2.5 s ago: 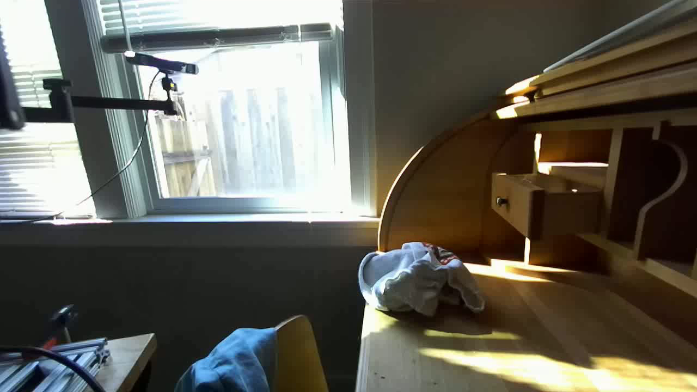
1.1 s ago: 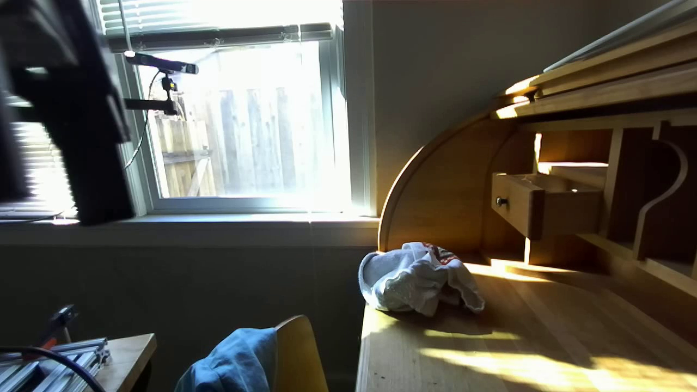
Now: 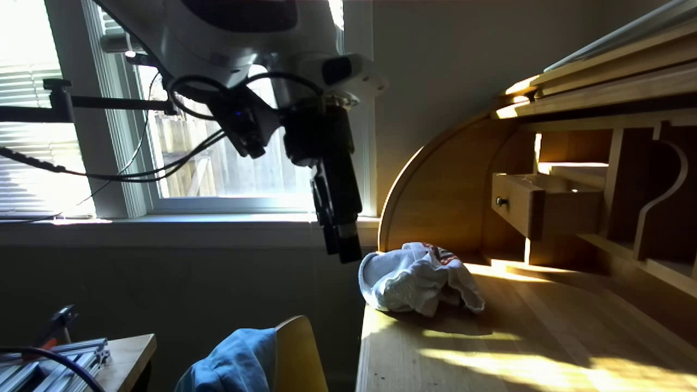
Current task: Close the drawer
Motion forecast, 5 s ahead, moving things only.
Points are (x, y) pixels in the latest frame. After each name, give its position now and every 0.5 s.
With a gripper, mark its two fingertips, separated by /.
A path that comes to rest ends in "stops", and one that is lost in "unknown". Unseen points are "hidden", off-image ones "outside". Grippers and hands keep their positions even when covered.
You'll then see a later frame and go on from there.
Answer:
gripper: (353, 260)/(339, 253) (391, 257)/(375, 248) (393, 258)/(377, 248) (409, 254)/(390, 245) (434, 243)/(416, 232) (451, 232)/(438, 220) (473, 220)/(461, 209) (480, 218)/(466, 206) (487, 216)/(472, 203) (494, 217)/(478, 204) (511, 216)/(492, 203)

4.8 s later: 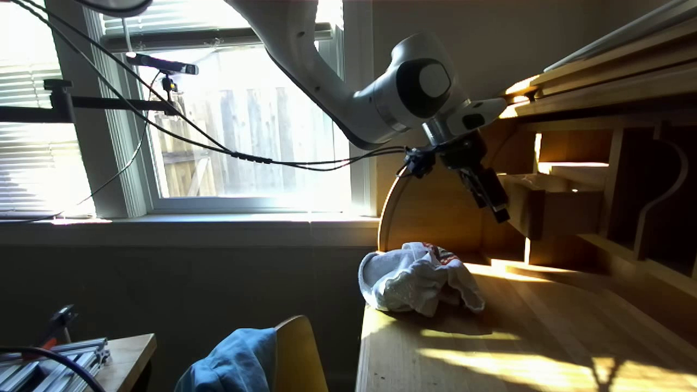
small wooden drawer with knob: (546, 205) (546, 205) (546, 205) (547, 205) (547, 205) (548, 205) (548, 205) (548, 205) (550, 205) (557, 205) (561, 205)
gripper: (504, 218)/(486, 205) (511, 216)/(494, 202) (511, 216)/(497, 202) (512, 220)/(499, 205) (515, 225)/(502, 209) (515, 224)/(503, 209) (515, 224)/(503, 208) (515, 223)/(503, 208) (515, 221)/(504, 207) (515, 221)/(504, 207) (572, 193)/(546, 185)

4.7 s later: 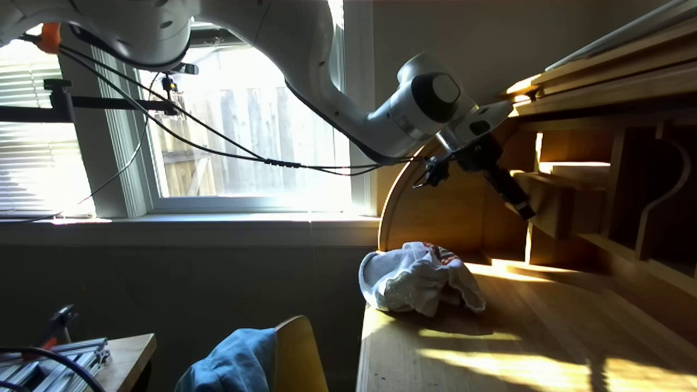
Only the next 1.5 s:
gripper: (531, 213)/(516, 201) (573, 192)/(546, 185) (569, 183)/(553, 177) (535, 166)/(529, 168)

